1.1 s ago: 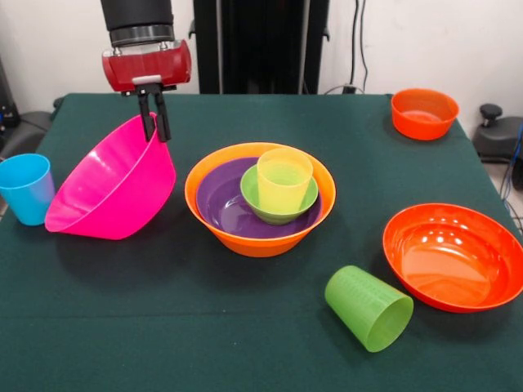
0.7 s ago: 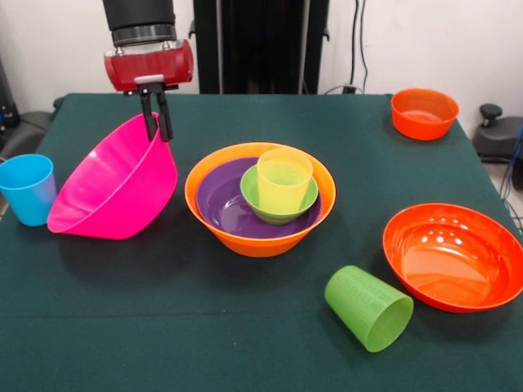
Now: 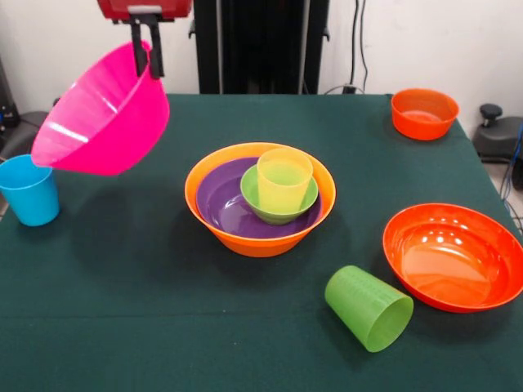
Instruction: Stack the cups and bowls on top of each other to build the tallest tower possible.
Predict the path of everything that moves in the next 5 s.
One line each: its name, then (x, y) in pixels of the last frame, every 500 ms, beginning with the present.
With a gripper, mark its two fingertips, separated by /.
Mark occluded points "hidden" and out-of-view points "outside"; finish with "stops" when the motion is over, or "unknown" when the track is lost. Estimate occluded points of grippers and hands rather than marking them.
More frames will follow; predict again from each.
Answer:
large pink bowl: (105, 114) (92, 120) (88, 137) (119, 126) (176, 69) (133, 35) (77, 55) (103, 90) (141, 101) (156, 96) (137, 60)
gripper: (152, 75)/(152, 75) (143, 80)/(143, 80) (146, 118)/(146, 118) (178, 131)/(178, 131) (245, 56)/(245, 56) outside (133, 24)/(133, 24) (183, 85)/(183, 85) (235, 104)/(235, 104) (244, 98)/(244, 98) (230, 55)/(230, 55)

